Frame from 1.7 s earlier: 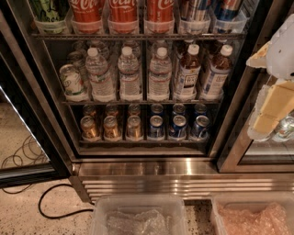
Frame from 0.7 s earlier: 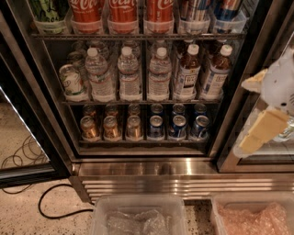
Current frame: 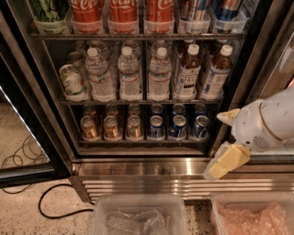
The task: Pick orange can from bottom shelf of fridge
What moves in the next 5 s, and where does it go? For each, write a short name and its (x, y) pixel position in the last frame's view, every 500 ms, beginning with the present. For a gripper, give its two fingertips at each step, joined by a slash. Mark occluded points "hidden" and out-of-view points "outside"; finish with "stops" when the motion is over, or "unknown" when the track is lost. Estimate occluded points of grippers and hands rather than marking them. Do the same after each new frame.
robot gripper: (207, 178)/(217, 116) (201, 185)/(207, 125) (197, 192)/(205, 131) (186, 199)/(198, 138) (161, 207)/(176, 151) (143, 213)/(160, 160) (142, 214)/(158, 160) (132, 207)/(149, 160) (126, 200)/(150, 160) (123, 195)/(153, 160) (121, 190)/(156, 158)

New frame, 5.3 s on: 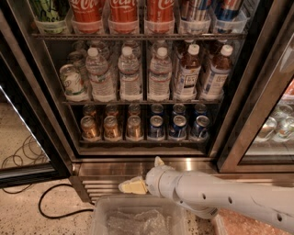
robot gripper: (119, 187)/(157, 157) (116, 184)/(158, 157) (113, 176)/(156, 153) (110, 170)/(154, 150) (108, 166)/(152, 149) (105, 163)/(149, 147) (102, 159)/(147, 144) (102, 156)/(146, 143) (106, 152)/(144, 141) (111, 147)/(142, 140) (117, 142)/(139, 138)

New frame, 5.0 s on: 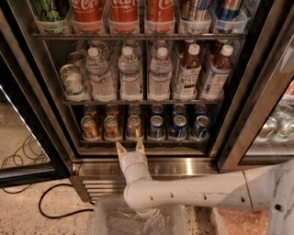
robot gripper: (117, 142)/(139, 138) (117, 140)/(139, 136) (116, 139)/(141, 135) (116, 138)/(143, 134) (119, 136)/(146, 133) (119, 132)/(145, 130) (120, 129)/(145, 127) (120, 127)/(144, 125) (123, 125)/(143, 123) stops

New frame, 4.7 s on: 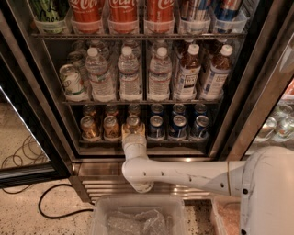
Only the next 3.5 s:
orange can: (133, 126) (134, 126) (134, 125) (134, 124) (136, 121) (138, 120) (138, 126) (138, 131)
robot gripper: (124, 124)/(142, 123) (124, 124)/(143, 123) (124, 123)/(144, 122) (124, 122)/(144, 120) (126, 119)/(147, 117) (127, 118)/(149, 115) (127, 124)/(149, 121) (126, 129)/(149, 126)

